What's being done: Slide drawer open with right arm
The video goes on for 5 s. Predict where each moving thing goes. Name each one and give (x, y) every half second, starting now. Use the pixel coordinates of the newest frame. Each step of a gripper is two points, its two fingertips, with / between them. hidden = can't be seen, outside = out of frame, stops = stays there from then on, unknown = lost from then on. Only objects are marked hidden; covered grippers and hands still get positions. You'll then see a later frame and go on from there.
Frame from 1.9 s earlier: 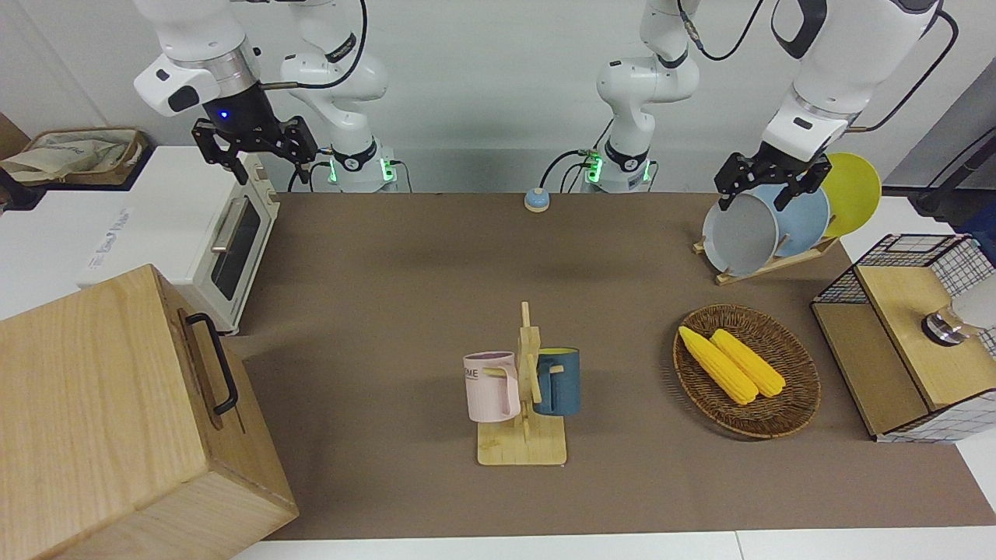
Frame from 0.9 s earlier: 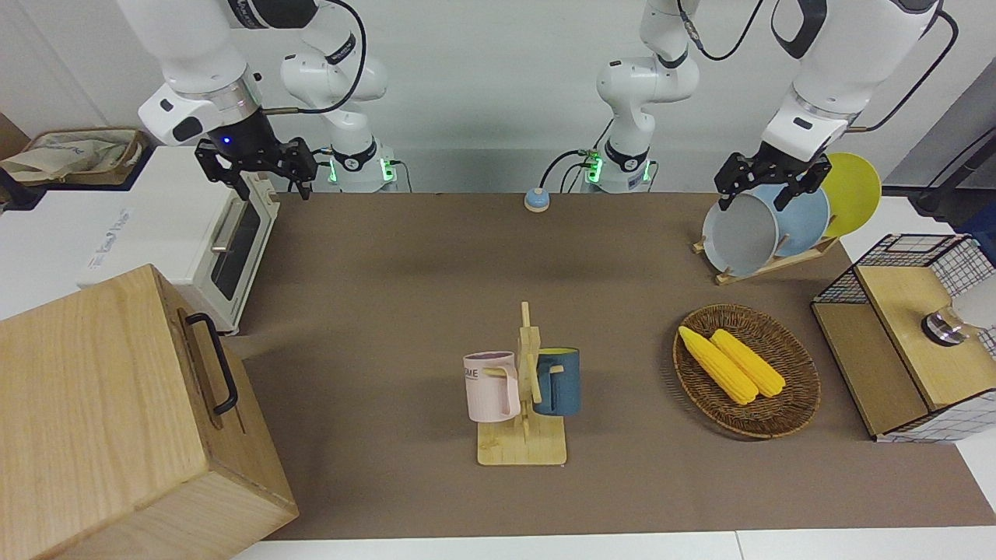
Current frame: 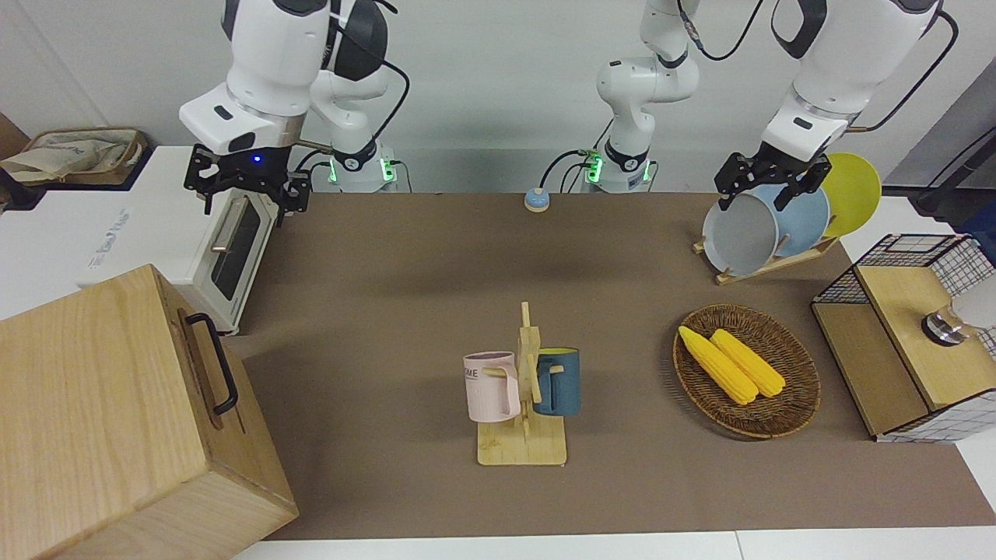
wooden drawer with black handle: (106, 411) (106, 411) (106, 411) (106, 411) (106, 411) (112, 408) (121, 404) (139, 398) (188, 380) (233, 364) (252, 357)
small green packet: hidden hidden hidden hidden hidden hidden hidden (194, 361) (244, 341) (290, 322) (311, 315)
robot's right gripper: (211, 212)/(276, 224) (209, 257)/(269, 276) (223, 289)/(268, 312) (222, 321)/(256, 345) (202, 339)/(231, 362) (201, 360)/(213, 368) (204, 362)/(209, 367) (237, 348)/(242, 353) (293, 323)/(297, 328) (334, 307)/(337, 312) (359, 299)/(362, 305)

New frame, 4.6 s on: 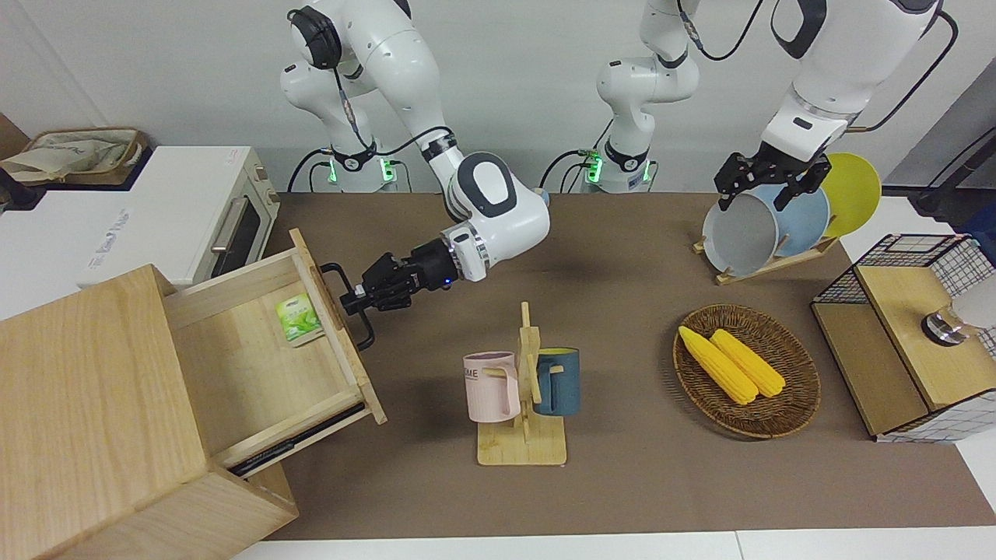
wooden drawer with black handle: (241, 361) (255, 356) (265, 352) stops
small green packet: (299, 319) (314, 314) (324, 310) (327, 305) stops
robot's right gripper: (341, 305)/(344, 310) (361, 299)/(363, 304) (371, 295)/(374, 300) (387, 294)/(393, 310) (391, 285)/(401, 312) (402, 272)/(425, 297) (395, 235)/(435, 258) (341, 191)/(399, 210) (289, 189)/(349, 199) (235, 199)/(294, 202) (229, 200)/(286, 202)

